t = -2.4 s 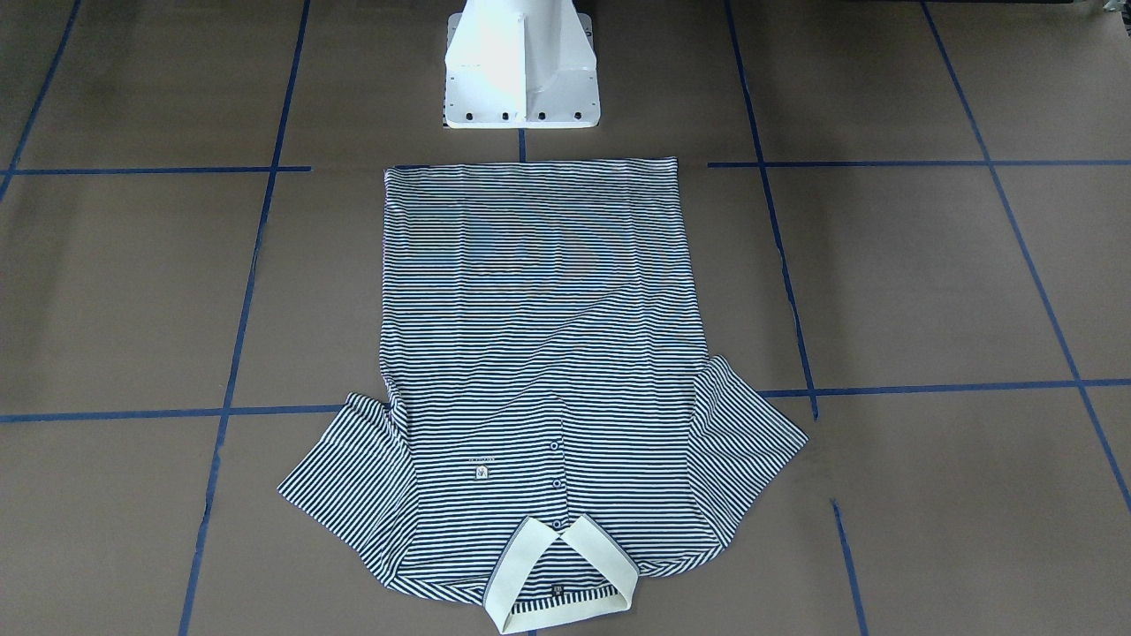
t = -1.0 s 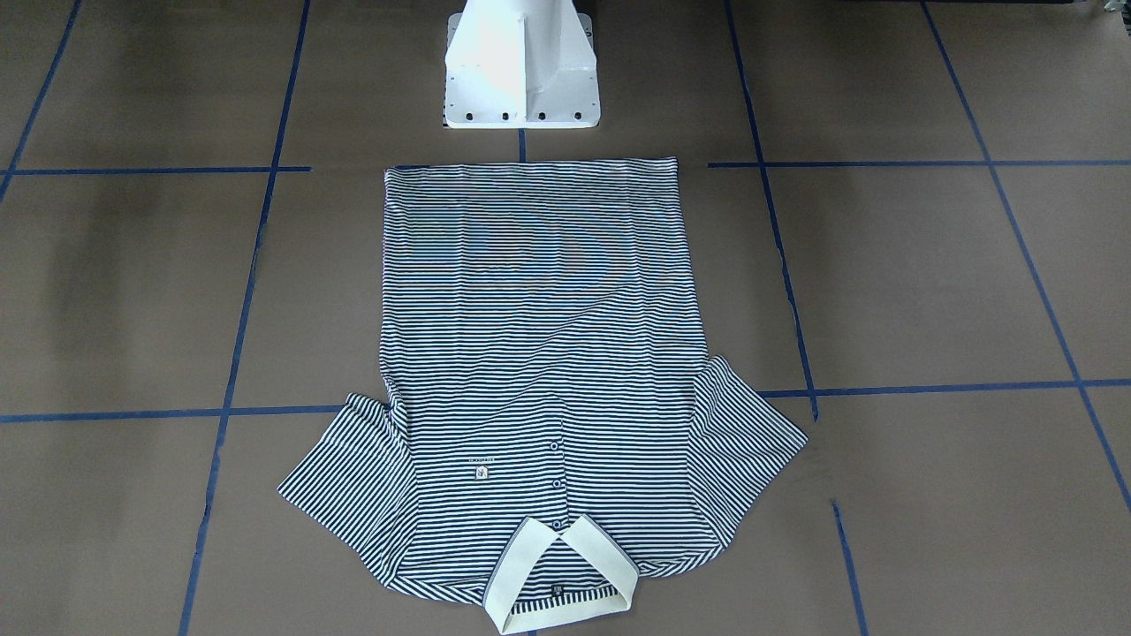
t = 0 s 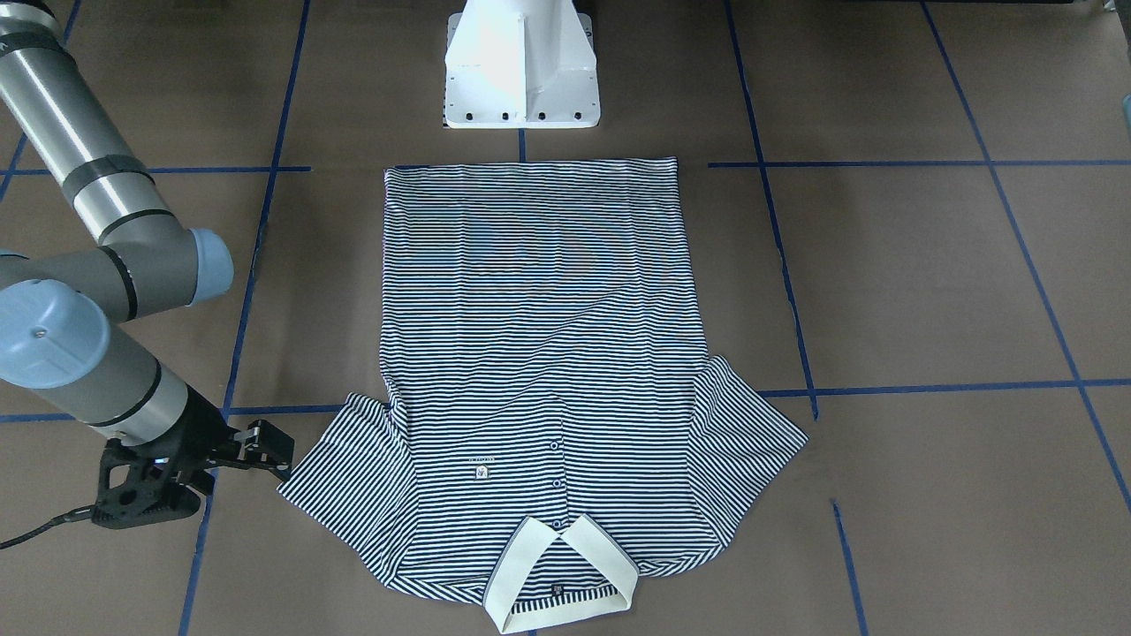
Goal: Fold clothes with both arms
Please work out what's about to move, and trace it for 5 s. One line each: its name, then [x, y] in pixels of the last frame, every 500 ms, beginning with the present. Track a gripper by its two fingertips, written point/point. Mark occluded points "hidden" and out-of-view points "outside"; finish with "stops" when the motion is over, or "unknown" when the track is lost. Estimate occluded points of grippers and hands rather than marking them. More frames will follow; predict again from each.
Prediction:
robot's right gripper: [294, 479]/[222, 492] [312, 483]/[245, 494] [320, 484]/[260, 493] [314, 488]/[280, 494] [312, 498]/[310, 498] [401, 478]/[399, 479] [496, 461]/[486, 463] [502, 481]/[445, 493] [445, 482]/[370, 497] [413, 461]/[343, 473] [438, 443]/[373, 456]

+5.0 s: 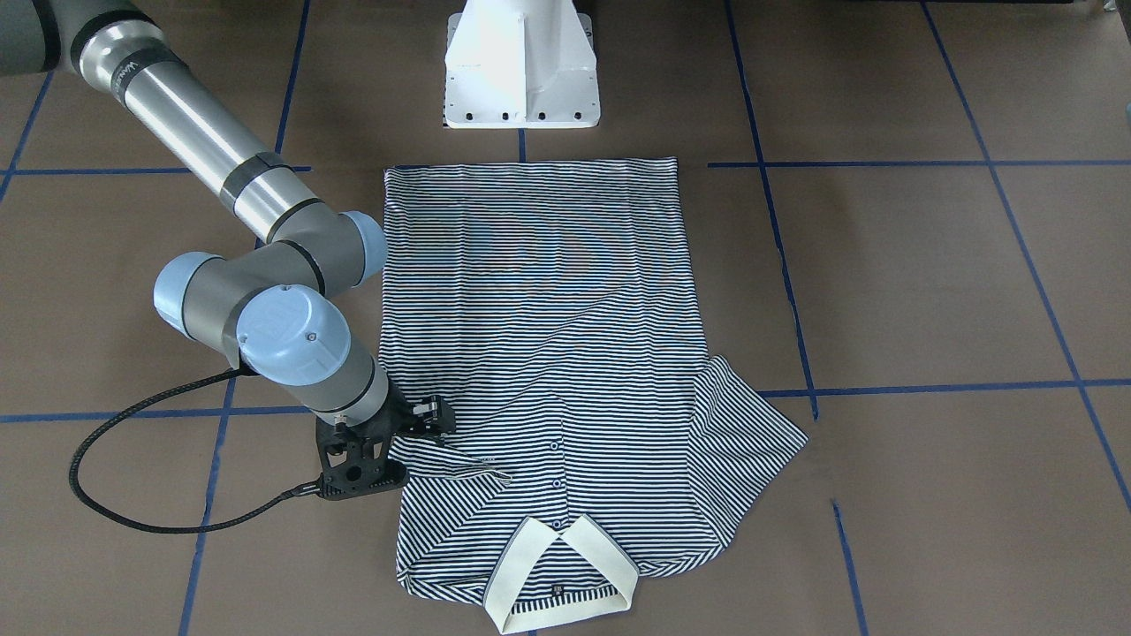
robot's left gripper: outside outside outside outside outside outside outside outside outside outside [1066, 438]/[986, 425]
robot's right gripper: [440, 443]/[375, 456] [492, 424]/[428, 441] [547, 363]/[486, 382] [516, 389]/[452, 410] [475, 435]/[416, 454] [455, 451]/[429, 460] [448, 448]/[446, 448] [449, 411]/[448, 412] [451, 392]/[445, 395] [481, 365]/[428, 391] [426, 371]/[350, 391]

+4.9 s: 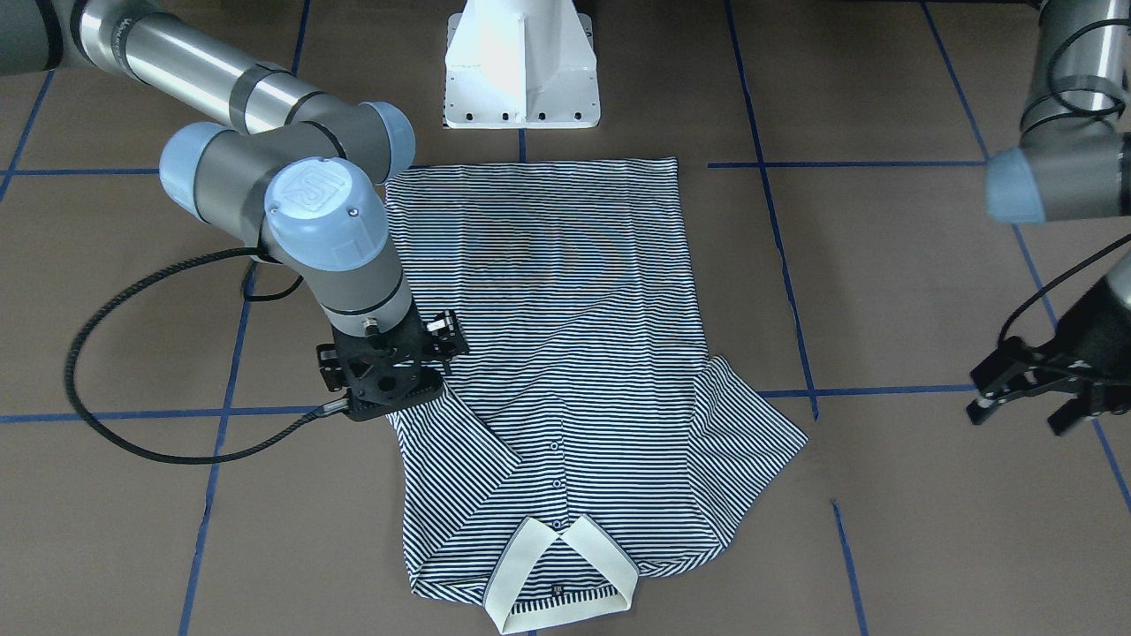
robot's left gripper: [1126, 422]/[1043, 406] [921, 482]/[852, 480] [831, 474]/[767, 476] [827, 465]/[765, 469] [819, 452]/[759, 457] [809, 454]/[763, 457] [782, 452]/[777, 453] [712, 424]/[711, 424] [634, 444]/[633, 445] [606, 458]/[605, 459] [609, 463]/[579, 471]
robot's right gripper: [453, 369]/[382, 392] [363, 367]/[281, 380] [349, 366]/[265, 375] [355, 368]/[272, 375] [358, 368]/[275, 374] [357, 368]/[275, 374] [356, 369]/[274, 375] [354, 369]/[272, 375] [347, 367]/[265, 373] [346, 368]/[264, 373] [342, 375]/[263, 383]

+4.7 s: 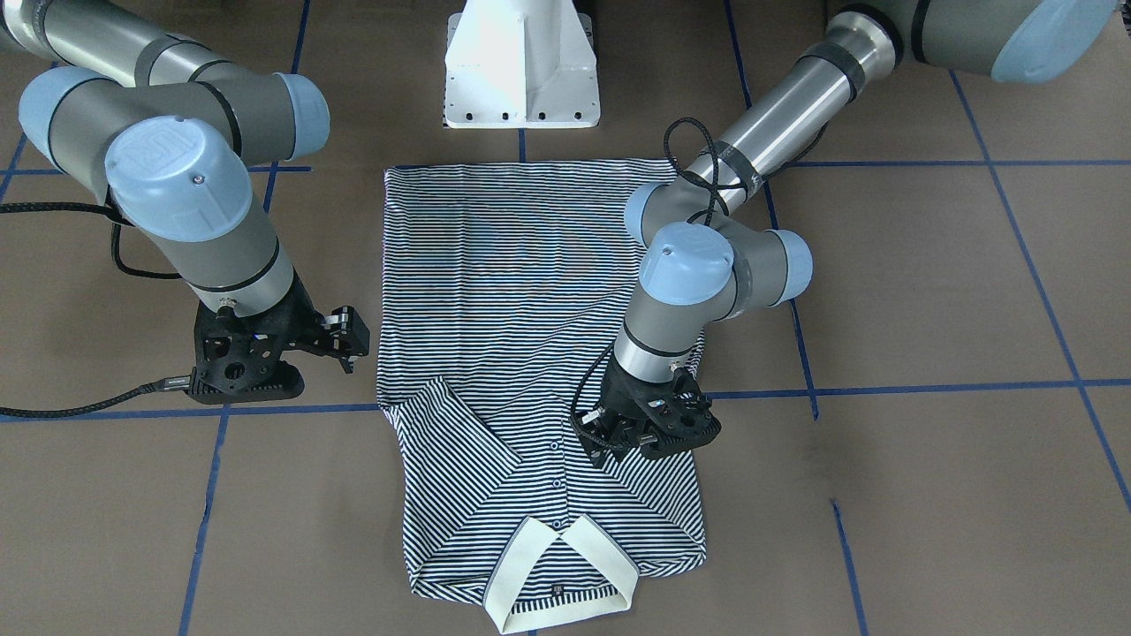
robot's left gripper: [604, 464]/[596, 466] [617, 457]/[567, 467] [676, 390]/[613, 392] [730, 321]/[666, 316] [733, 316]/[668, 310] [730, 314]/[665, 307] [727, 312]/[662, 306] [727, 312]/[662, 306] [727, 312]/[662, 306] [744, 258]/[687, 263] [703, 181]/[657, 197]
robot's right gripper: [347, 368]/[265, 374] [343, 377]/[266, 385] [374, 304]/[309, 303] [415, 201]/[362, 195] [418, 187]/[367, 180] [415, 187]/[368, 180] [405, 181]/[381, 178] [401, 174]/[392, 173] stops

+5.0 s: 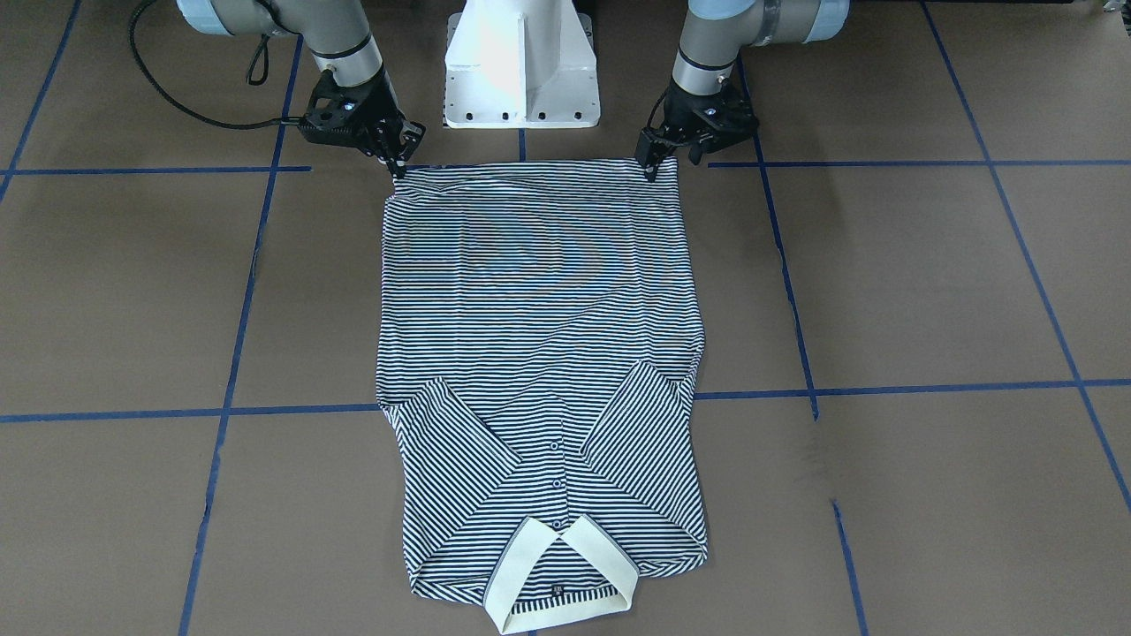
striped polo shirt with white collar: [543, 382] [543, 382] [543, 382] [542, 380] [541, 376] [536, 354] [526, 310] [525, 303] [527, 328] [529, 357] [531, 380]
robot's left gripper: [701, 179]/[656, 195] [682, 157]/[643, 172] [683, 158]/[647, 173] [676, 164]/[655, 173] [659, 166]/[658, 166] [650, 132]/[648, 132] [640, 70]/[640, 70] [643, 57]/[642, 57] [656, 151]/[654, 151] [685, 258]/[684, 258] [713, 341]/[712, 341]
robot's right gripper: [401, 177]/[399, 177] [408, 177]/[406, 176] [407, 177]/[405, 177] [405, 178]/[404, 178] [400, 178]/[398, 178] [376, 141]/[374, 141] [359, 82]/[357, 82] [358, 111]/[356, 111] [370, 243]/[368, 243] [372, 366]/[370, 366] [365, 438]/[363, 438]

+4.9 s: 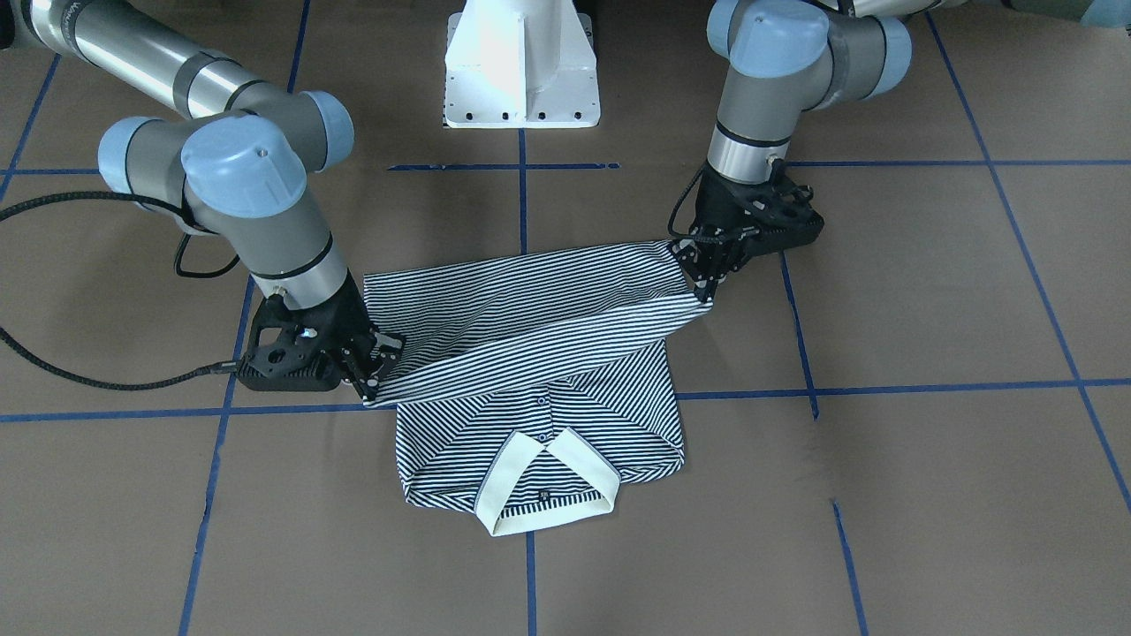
robot's left gripper: [705, 321]/[704, 321] [736, 389]/[734, 389] [735, 413]/[734, 413] [726, 416]/[724, 417] [743, 408]/[703, 421] [730, 375]/[669, 388] [721, 359]/[660, 370] stops
robot's right gripper: [369, 426]/[367, 426] [359, 456]/[357, 456] [364, 464]/[362, 464] [370, 465]/[367, 465] [395, 457]/[344, 454] [399, 367]/[336, 362] [395, 326]/[338, 323] [402, 318]/[349, 315] [393, 316]/[362, 314] [373, 310]/[372, 309] [359, 254]/[358, 254]

